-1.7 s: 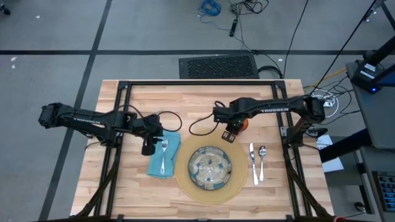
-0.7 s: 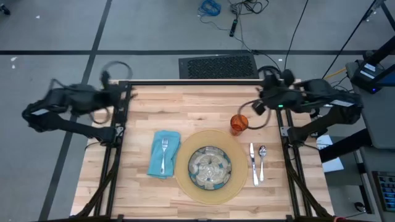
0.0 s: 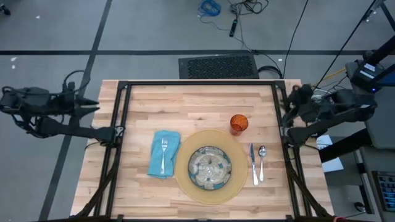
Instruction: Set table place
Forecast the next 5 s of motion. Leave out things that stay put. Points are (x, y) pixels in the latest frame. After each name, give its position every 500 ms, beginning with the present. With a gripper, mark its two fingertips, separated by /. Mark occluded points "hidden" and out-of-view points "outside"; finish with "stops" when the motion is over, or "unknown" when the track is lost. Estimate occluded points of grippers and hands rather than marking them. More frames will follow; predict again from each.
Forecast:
robot's left gripper: (102, 103)/(103, 107) (99, 109)/(100, 112) (113, 116)/(113, 120) (79, 112)/(80, 116) (95, 134)/(95, 138) (121, 137)/(120, 141) (125, 139)/(124, 143) (110, 139)/(109, 144) (10, 113)/(14, 118) (19, 133)/(21, 139) outside
robot's right gripper: (277, 103)/(279, 100) (263, 123)/(264, 120) (265, 126)/(265, 122) (274, 121)/(273, 118) (258, 132)/(258, 129) (250, 132)/(250, 129) (248, 141)/(248, 137) (247, 138)/(247, 134) stops

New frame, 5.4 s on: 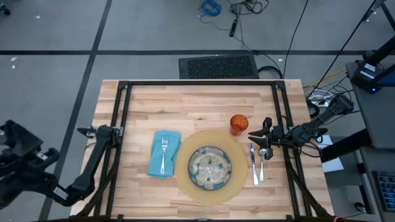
robot's left gripper: (9, 116)/(15, 119) (34, 109)/(39, 113) (84, 86)/(88, 90) (75, 80)/(76, 82) (143, 100)/(144, 102) (154, 114)/(155, 116) (153, 116)/(154, 118) (156, 118)/(156, 120) (155, 117)/(156, 119) (157, 119)/(158, 121) (158, 120)/(158, 123)
robot's right gripper: (248, 137)/(248, 134) (248, 137)/(248, 134) (248, 131)/(249, 128) (248, 130)/(249, 128) (247, 133)/(248, 130) (249, 127)/(250, 124) (250, 123)/(251, 121) (243, 124)/(244, 121) (247, 113)/(247, 113) (244, 115)/(244, 114) (244, 116)/(244, 115)

